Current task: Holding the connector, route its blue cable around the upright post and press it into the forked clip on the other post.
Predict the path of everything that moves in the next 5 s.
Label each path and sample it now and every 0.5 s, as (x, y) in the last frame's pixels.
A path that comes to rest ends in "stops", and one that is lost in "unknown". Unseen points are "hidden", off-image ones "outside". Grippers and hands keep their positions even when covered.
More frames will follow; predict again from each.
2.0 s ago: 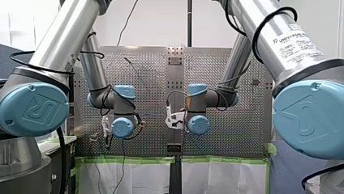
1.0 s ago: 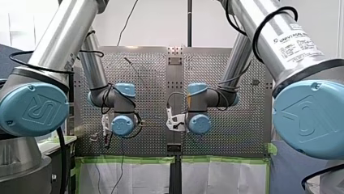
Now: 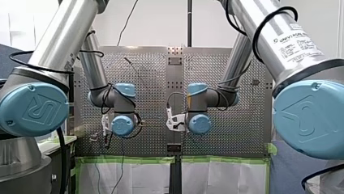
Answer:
blue cable with connector: (137, 125) (135, 122) (132, 116) (129, 109) (126, 101) (123, 97) (120, 94) (117, 92) (115, 93) (115, 96) (118, 99)
robot's left gripper: (135, 118) (134, 112) (131, 98) (126, 81) (121, 66) (117, 47) (114, 41) (111, 43) (106, 43) (105, 52) (111, 60)
robot's right gripper: (186, 118) (184, 113) (182, 94) (178, 70) (176, 53) (174, 47) (171, 48) (170, 46) (169, 53) (169, 60) (171, 65)

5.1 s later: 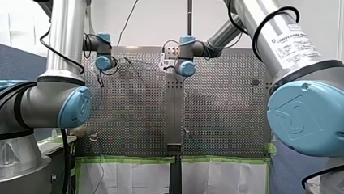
blue cable with connector: (118, 100) (120, 102) (121, 104) (124, 104) (127, 104) (132, 104) (135, 104) (137, 104) (138, 105) (141, 105) (143, 105)
robot's left gripper: (112, 63) (116, 68) (120, 72) (119, 74) stops
robot's right gripper: (172, 66) (174, 80) (178, 91) (185, 98) (201, 109) (216, 128) (219, 149) (219, 160) (217, 164) (225, 174) (228, 172)

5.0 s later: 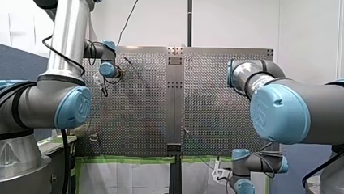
robot's left gripper: (117, 74) (116, 74) (116, 74) (114, 74) (113, 73) (114, 70) (113, 72) (113, 71) (112, 68) (115, 67) (110, 64)
robot's right gripper: (228, 172) (227, 161) (228, 149) (227, 135) stops

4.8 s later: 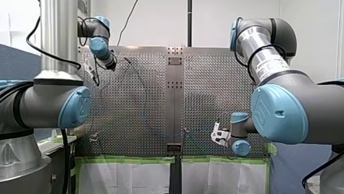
robot's left gripper: (111, 67) (112, 54) (115, 36) (121, 43) (121, 44) (120, 46) (120, 47) (117, 49) (118, 49) (116, 50) (114, 51)

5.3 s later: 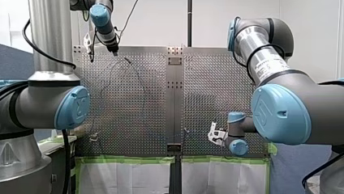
robot's left gripper: (114, 51) (115, 48) (120, 49) (128, 60) (137, 68) (140, 69) (135, 68) (135, 70) (134, 66) (134, 69) (134, 71)

